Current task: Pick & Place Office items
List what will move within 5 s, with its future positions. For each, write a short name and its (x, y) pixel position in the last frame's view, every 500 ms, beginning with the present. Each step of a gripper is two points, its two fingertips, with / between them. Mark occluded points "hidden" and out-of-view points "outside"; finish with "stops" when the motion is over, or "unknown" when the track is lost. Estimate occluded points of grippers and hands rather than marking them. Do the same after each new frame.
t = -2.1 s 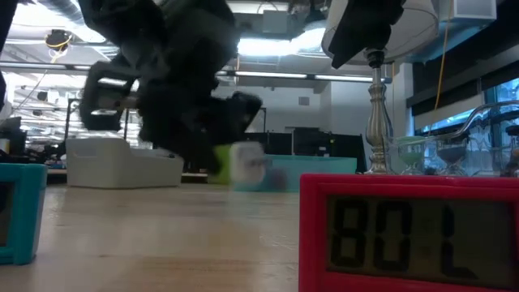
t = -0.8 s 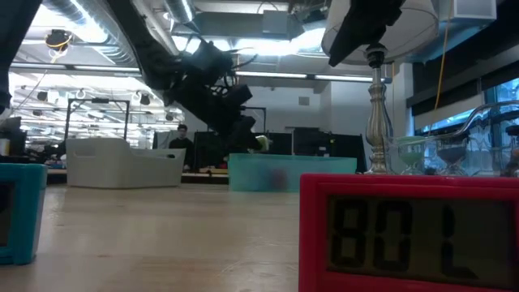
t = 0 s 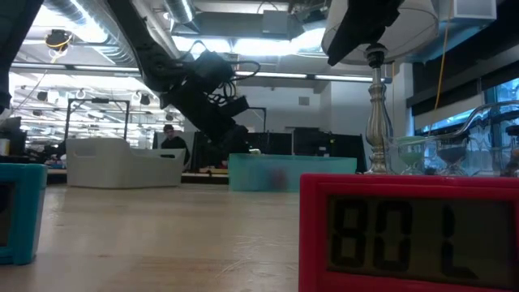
green and white block: (252, 158) (256, 176) stops
robot's left gripper: (247, 157)/(252, 160) (250, 153)/(256, 155) (243, 89)/(240, 78) (119, 88)/(97, 64) outside outside outside outside outside outside (130, 96)/(117, 101)
robot's right gripper: (329, 55)/(330, 63) (329, 55)/(330, 64) (331, 56)/(331, 64) (329, 54)/(330, 64) (329, 51)/(332, 65) (321, 47)/(326, 60) stops

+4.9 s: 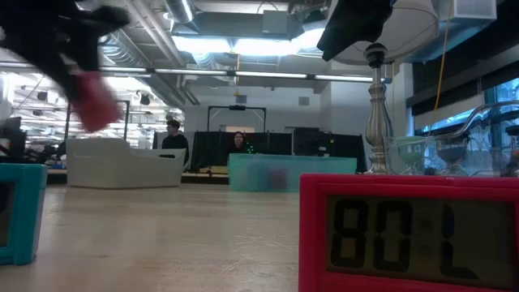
red block: (94, 101) (230, 97) (250, 98) (254, 126) (257, 152) (254, 173) stops
robot's left gripper: (97, 94)/(80, 98) (226, 89)/(226, 93) (245, 93)/(250, 93) (253, 140)/(258, 142) (253, 148)/(258, 151) (249, 146)/(256, 149) (245, 105)/(253, 105) (160, 68)/(155, 48) (60, 41)/outside outside outside
robot's right gripper: (319, 48)/(324, 58) (319, 48)/(324, 58) (320, 49)/(323, 58) (318, 51)/(323, 56) (318, 51)/(323, 56) (318, 51)/(323, 56) (320, 49)/(324, 58) (323, 45)/(325, 57) (321, 44)/(324, 57) (317, 40)/(321, 54) (304, 26)/(308, 40)

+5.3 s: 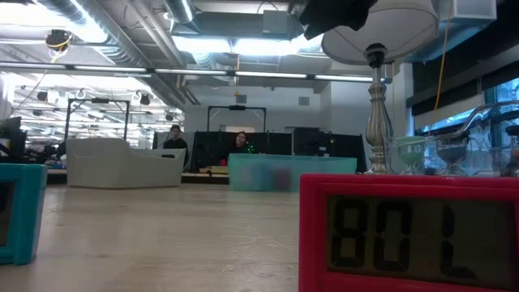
robot's right gripper: (301, 22)/(305, 37) (302, 22)/(305, 37) (302, 24)/(305, 37) (302, 34)/(312, 37) (304, 26)/(306, 40) (309, 18)/(306, 38) stops

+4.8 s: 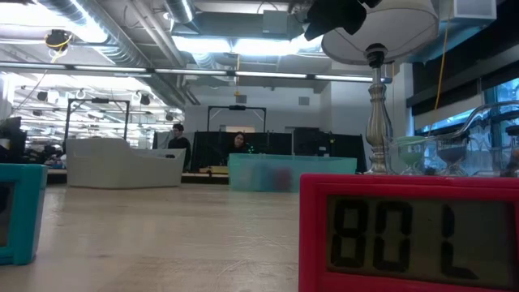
hourglass with red sand: hidden hidden hidden hidden (138, 88) (204, 94) hidden hidden hidden hidden hidden
robot's left gripper: outside outside outside outside (116, 40)/(93, 25) (204, 80)/(210, 68) (211, 38)/(220, 25) (201, 2)/outside outside outside outside
robot's right gripper: (309, 18)/(306, 38) (309, 18)/(306, 38) (309, 18)/(306, 38) (309, 18)/(306, 38) (309, 18)/(306, 38) (309, 18)/(306, 38) outside/(288, 13) outside outside outside outside

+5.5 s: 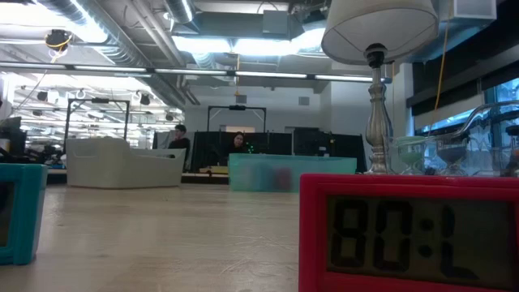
hourglass with red sand: hidden hidden hidden hidden hidden (266, 11) (416, 65) (483, 117) (494, 156) (491, 161) (491, 161)
robot's right gripper: outside outside outside outside outside outside (406, 56)/(417, 68) (475, 93)/(485, 94) (484, 151)/(494, 149) (478, 155)/(493, 153) (414, 70)/(434, 82)

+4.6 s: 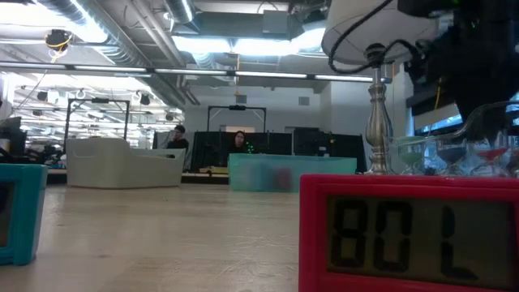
teal digital clock: (16, 213) (16, 213) (16, 213) (16, 213) (16, 213) (16, 213) (23, 182) (53, 128) (105, 114) (135, 122) (134, 146)
robot's left gripper: outside outside (155, 14)/outside (20, 88)/outside outside outside outside (97, 73)/(92, 66) (145, 72)/(148, 73) (124, 123)/(127, 125) (115, 154)/(119, 156)
robot's right gripper: (474, 147)/(490, 145) (386, 45)/(405, 68) outside/(357, 34) (356, 32)/(356, 74) (356, 31)/(354, 73) (354, 32)/(353, 72) (354, 32)/(353, 72) (354, 32)/(353, 72) (359, 28)/(356, 70) (366, 25)/(360, 71) (365, 26)/(360, 70)

